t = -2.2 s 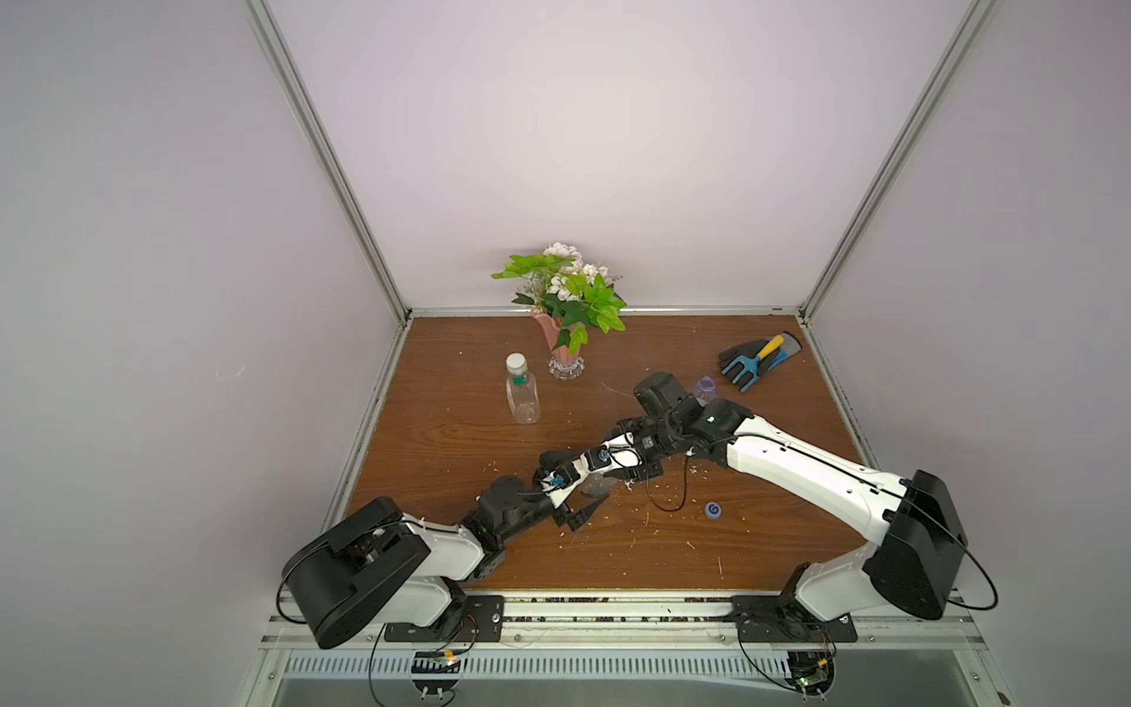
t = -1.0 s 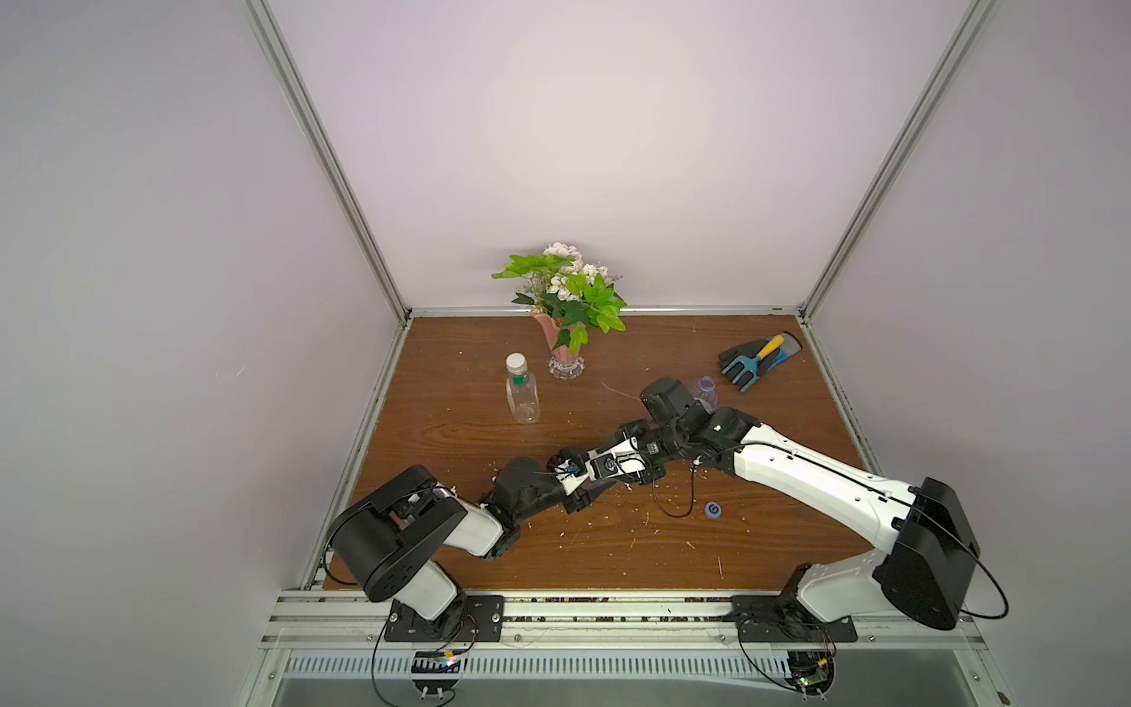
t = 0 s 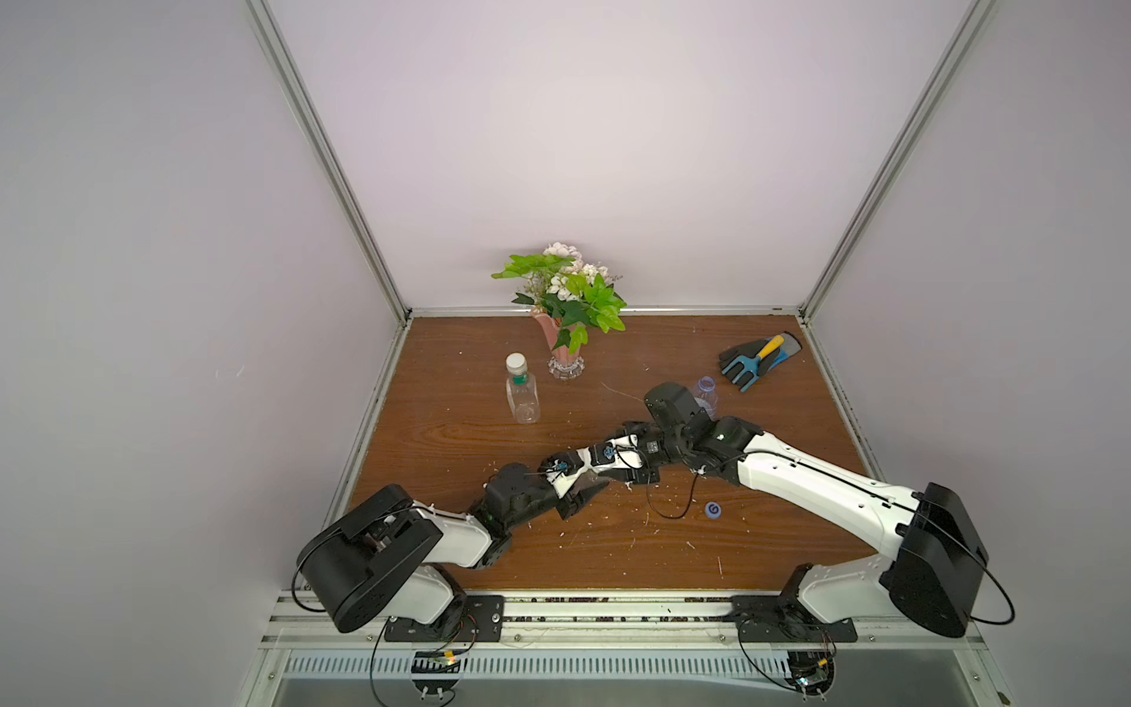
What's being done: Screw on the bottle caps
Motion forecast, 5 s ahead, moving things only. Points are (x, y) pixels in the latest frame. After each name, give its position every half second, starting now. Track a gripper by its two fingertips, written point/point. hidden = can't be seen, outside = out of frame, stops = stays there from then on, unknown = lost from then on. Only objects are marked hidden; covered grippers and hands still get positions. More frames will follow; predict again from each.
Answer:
small clear bottle: (588, 475) (587, 468) (585, 467) (583, 467) (583, 466) (583, 465) (587, 463) (596, 478) (604, 493) (610, 503) (610, 504)
white bottle cap: hidden (597, 452) (594, 447) (593, 444) (596, 445) (597, 445) (603, 447) (613, 467) (624, 487) (631, 499) (632, 502)
robot's left gripper: (591, 455)/(605, 478) (584, 448)/(600, 469) (579, 444)/(595, 462) (578, 443)/(595, 460) (579, 446)/(596, 462) (582, 445)/(598, 462) (586, 447)/(602, 463) (606, 478)/(613, 502) (616, 490)/(619, 514) stops
robot's right gripper: (602, 471)/(599, 450) (596, 463)/(597, 444) (588, 455)/(594, 438) (587, 446)/(601, 439) (587, 447)/(603, 444) (586, 447)/(606, 444) (596, 439)/(631, 424) (632, 509)/(636, 457) (650, 521)/(634, 482) (647, 517)/(628, 485) (643, 515)/(625, 488)

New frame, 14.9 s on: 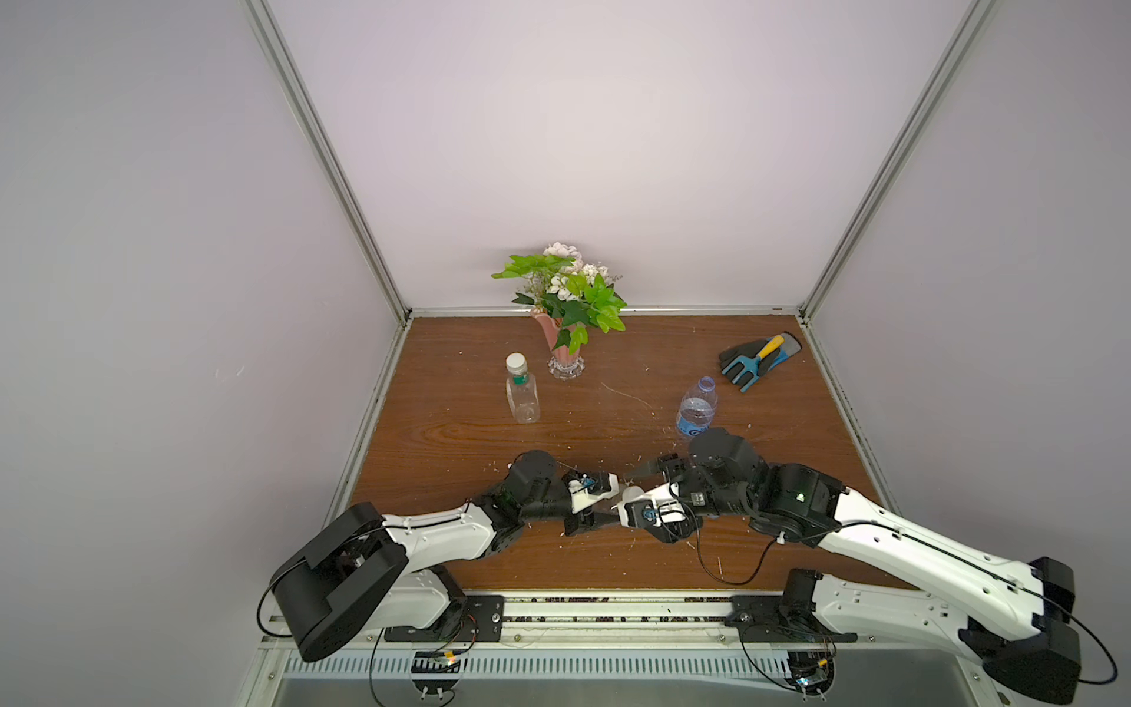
small clear bottle: (611, 502) (611, 503) (611, 503) (611, 502) (608, 503) (604, 501) (602, 496) (600, 492) (599, 490) (598, 487) (593, 458)
white bottle cap: (633, 497) (633, 499) (633, 500) (633, 499) hidden hidden (623, 487) (621, 481) (620, 477) (618, 474) (610, 443)
robot's left gripper: (618, 491)/(622, 515) (618, 491)/(622, 515) (617, 490)/(621, 514) (616, 488)/(621, 512) (614, 487)/(619, 510) (606, 488)/(612, 511) (606, 480)/(613, 502) (604, 477)/(612, 500) (603, 474)/(612, 496) (603, 474)/(612, 495) (587, 446)/(612, 487)
robot's right gripper: (634, 521)/(625, 477) (640, 522)/(627, 489) (633, 509)/(626, 491) (634, 509)/(628, 489) (623, 507)/(623, 488) (619, 514)/(619, 510) (622, 500)/(634, 465) (624, 478)/(650, 465) (612, 477)/(637, 473) (610, 478)/(625, 476) (598, 452)/(615, 447)

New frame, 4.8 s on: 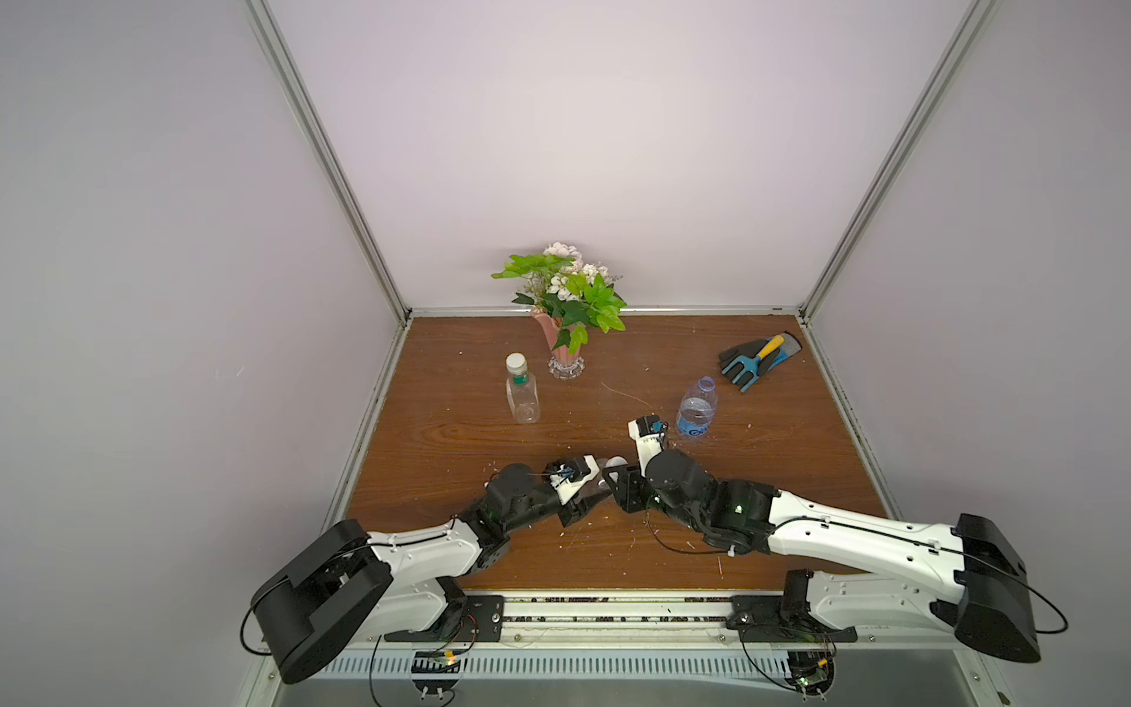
small clear bottle: (596, 483) (589, 421) (569, 384) stops
white bottle cap: (615, 468) (603, 405) hidden hidden hidden hidden (559, 366) stops
robot's left gripper: (600, 466)/(612, 491) (556, 433)/(592, 465) (523, 428)/(566, 444) (520, 429)/(564, 444) (526, 430)/(568, 447) (531, 428)/(573, 445) (530, 427)/(573, 443) (543, 433)/(582, 454) (554, 433)/(592, 456) stops
robot's right gripper: (606, 470)/(622, 467) (596, 409)/(613, 405) (568, 380)/(585, 375) (557, 378)/(573, 372) (549, 381)/(576, 371) (543, 374)/(580, 359) (592, 383)/(637, 367) (694, 381)/(737, 380) (693, 377)/(723, 375) (695, 377)/(714, 376) (685, 375)/(699, 373)

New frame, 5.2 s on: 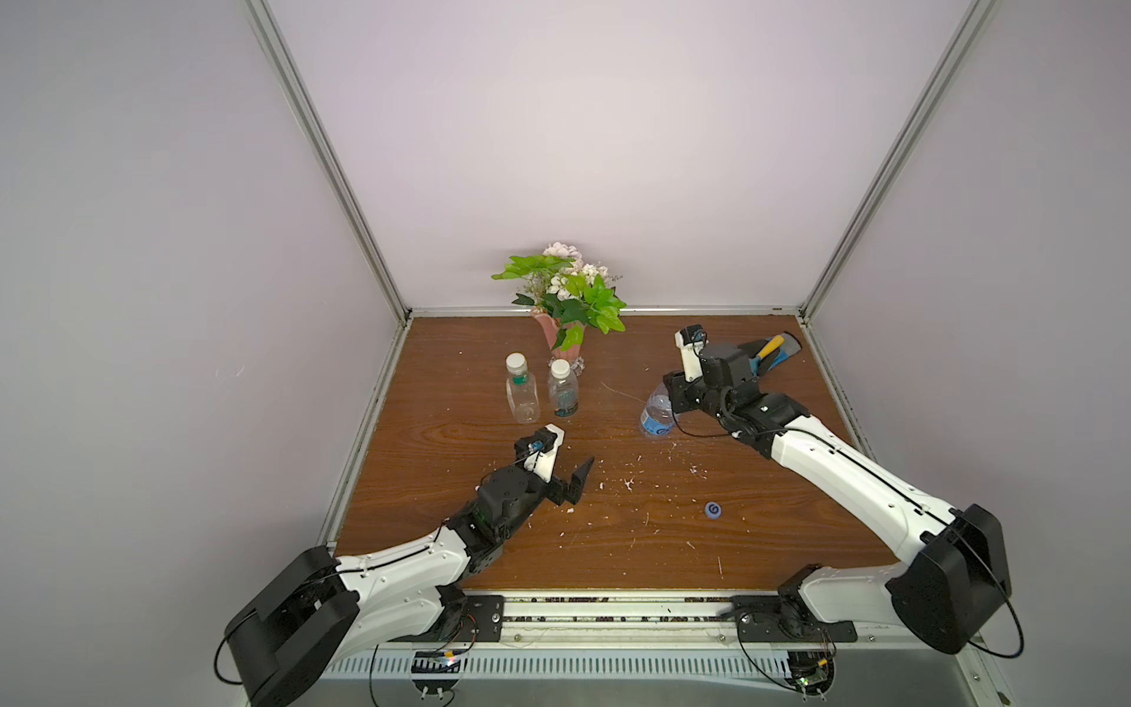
blue-tinted plastic bottle: (661, 410) (626, 415) (619, 416) stops
robot's left gripper: (555, 434)/(593, 457) (557, 432)/(594, 456) (558, 433)/(595, 457) (559, 433)/(596, 457) (559, 432)/(596, 457) (559, 433)/(596, 457) (566, 434)/(601, 461) (573, 435)/(607, 466) (577, 439)/(608, 473) stops
robot's right gripper: (665, 377)/(678, 374) (629, 383)/(641, 379) (621, 386)/(633, 382) (604, 394)/(628, 385) (597, 388)/(631, 374) (619, 364)/(661, 348) (657, 411)/(698, 400) (688, 470)/(725, 469) (697, 494)/(727, 498) (703, 506)/(723, 509) (704, 508)/(720, 509)

